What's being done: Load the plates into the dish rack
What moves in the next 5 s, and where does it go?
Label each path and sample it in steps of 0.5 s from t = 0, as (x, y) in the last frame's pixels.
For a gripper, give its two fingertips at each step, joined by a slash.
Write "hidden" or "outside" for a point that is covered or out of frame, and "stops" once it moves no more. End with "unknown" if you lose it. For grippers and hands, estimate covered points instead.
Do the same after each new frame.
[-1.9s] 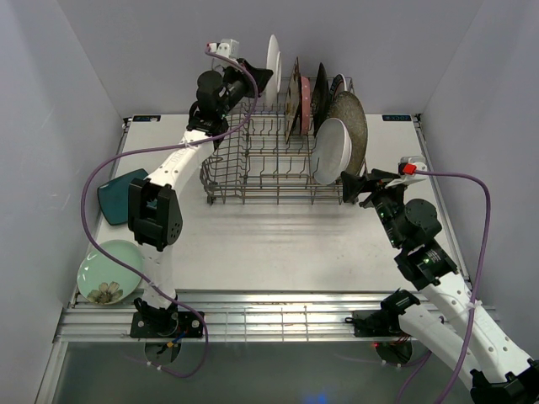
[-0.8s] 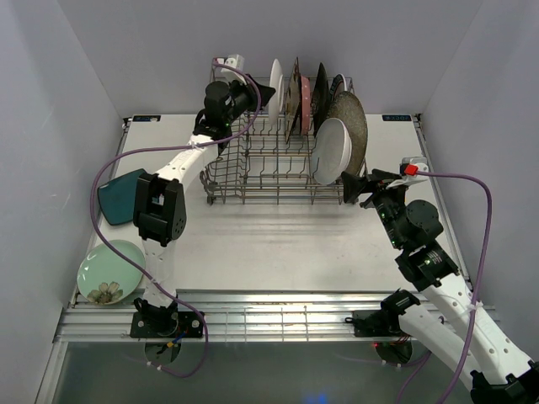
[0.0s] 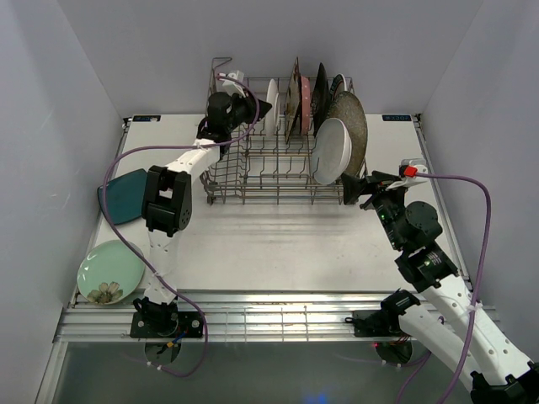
robot's left gripper: (270, 105)/(271, 105) (267, 100)/(276, 100) (261, 98)/(277, 99) (234, 68)/(259, 80) (197, 99)/(228, 109) (148, 144)/(184, 147) (132, 176)/(167, 174) (108, 194)/(137, 187) (99, 210)/(124, 197) (99, 223)/(121, 209) (107, 230)/(126, 215)
robot's right gripper: (344, 173)/(372, 170) (344, 173)/(372, 170) (344, 173)/(373, 170) (343, 175)/(372, 172) (343, 175)/(371, 172) (336, 181)/(364, 177) (330, 183)/(357, 178) stops

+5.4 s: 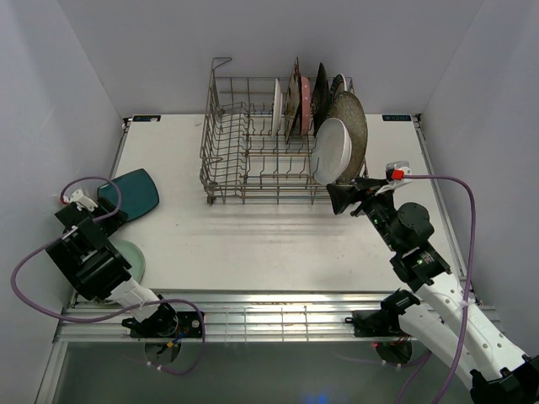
dark teal square plate: (127, 196) (133, 194) (144, 189) (149, 186) (152, 184) (144, 169) (137, 154) (136, 140) (149, 126) (169, 139) (184, 149)
robot's left gripper: (111, 226)/(125, 214) (116, 219)/(123, 214) (124, 211)/(130, 207) (125, 199)/(128, 197) (125, 188)/(125, 188) (118, 177)/(118, 177) (105, 154)/(105, 154) (97, 136)/(97, 136) (107, 119)/(107, 119) (127, 122)/(127, 122) (136, 126)/(136, 126)
robot's right gripper: (328, 184)/(355, 177) (328, 184)/(354, 177) (327, 184)/(354, 178) (327, 184)/(354, 178) (327, 184)/(354, 178) (326, 185)/(353, 178) (310, 191)/(333, 180) (296, 186)/(314, 171) (283, 180)/(295, 164) (268, 167)/(276, 153) (244, 163)/(249, 147)

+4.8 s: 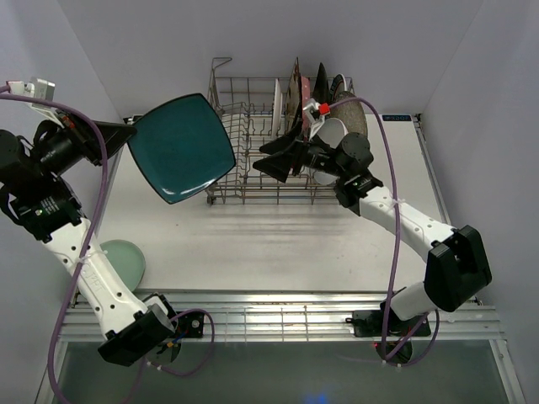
dark teal square plate: (182, 148) (187, 152) (191, 154) (194, 155) (204, 153) (235, 127) (270, 115) (297, 107) (314, 121) (320, 131) (319, 144)
robot's left gripper: (133, 126)/(133, 126) (143, 127)/(143, 127) (147, 129)/(147, 129) (149, 126)/(152, 128) (136, 118)/(155, 124) (122, 121)/(150, 128) (116, 135)/(146, 137) (118, 154)/(147, 153) (121, 165)/(149, 163) stops
robot's right gripper: (253, 163)/(259, 148) (227, 161)/(230, 146) (222, 157)/(223, 153) (223, 154)/(223, 153) (231, 154)/(232, 153) (258, 134)/(259, 134) (290, 123)/(291, 123) (319, 107)/(320, 107) (323, 123)/(324, 123) (329, 129)/(330, 129) (324, 139)/(326, 139)

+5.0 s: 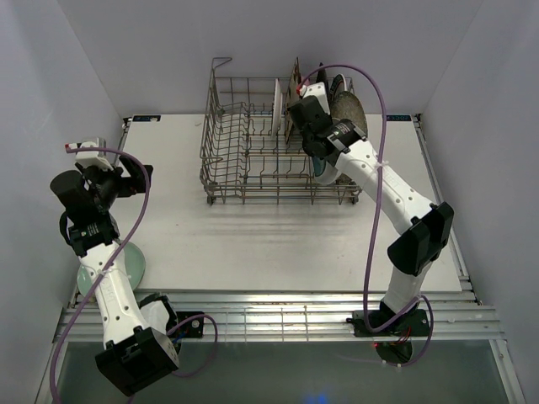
dark teal square plate: (319, 145) (317, 150) (315, 154) stops
robot's left gripper: (122, 167)/(150, 166) (123, 170)/(151, 168) (124, 170)/(151, 168) (124, 170)/(152, 169) (125, 172)/(152, 171) (123, 172)/(151, 171) (123, 176)/(152, 175) stops
robot's right gripper: (325, 140)/(326, 140) (324, 143)/(325, 143) (321, 148)/(322, 148) (322, 142)/(332, 140) (320, 135)/(335, 134) (315, 133)/(331, 130) (311, 131)/(328, 128) (313, 137)/(329, 133) (316, 136)/(331, 131) (319, 138)/(334, 134) (322, 131)/(323, 131)

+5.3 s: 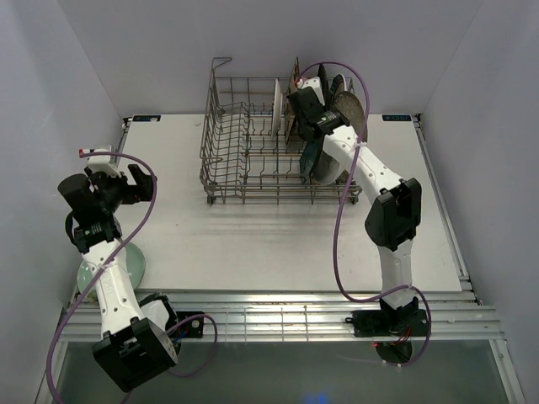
robot's right gripper: (323, 131)/(324, 131) (327, 135)/(328, 135) (329, 138)/(330, 138) (329, 137)/(330, 137) (330, 139)/(331, 138) (333, 138)/(338, 138) (328, 135)/(342, 135) (322, 124)/(336, 122) (321, 138)/(334, 135) (326, 140)/(336, 137) (325, 134)/(326, 134)

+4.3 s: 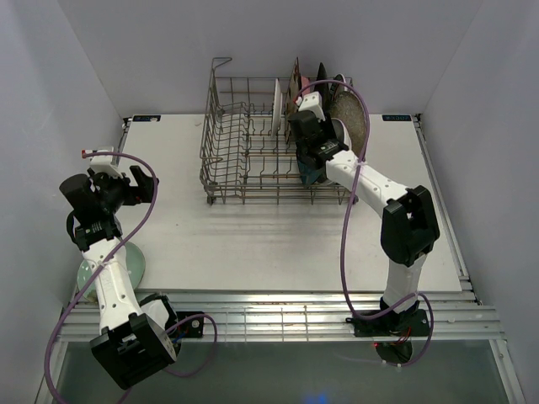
robot's left gripper: (129, 178)/(156, 179) (129, 178)/(156, 179) (130, 178)/(157, 179) (130, 178)/(157, 179) (131, 178)/(158, 179) (131, 179)/(157, 179) (131, 180)/(158, 180) (131, 180)/(158, 180) (131, 179)/(157, 179) (127, 184)/(154, 183) (114, 204)/(144, 198)
robot's right gripper: (323, 138)/(335, 135) (327, 135)/(328, 135) (326, 136)/(327, 135) (332, 142)/(333, 141) (332, 141)/(333, 140) (331, 138)/(332, 138) (330, 136)/(331, 136) (330, 137)/(339, 137) (325, 130)/(344, 130) (304, 135)/(326, 129) (282, 163)/(300, 152)

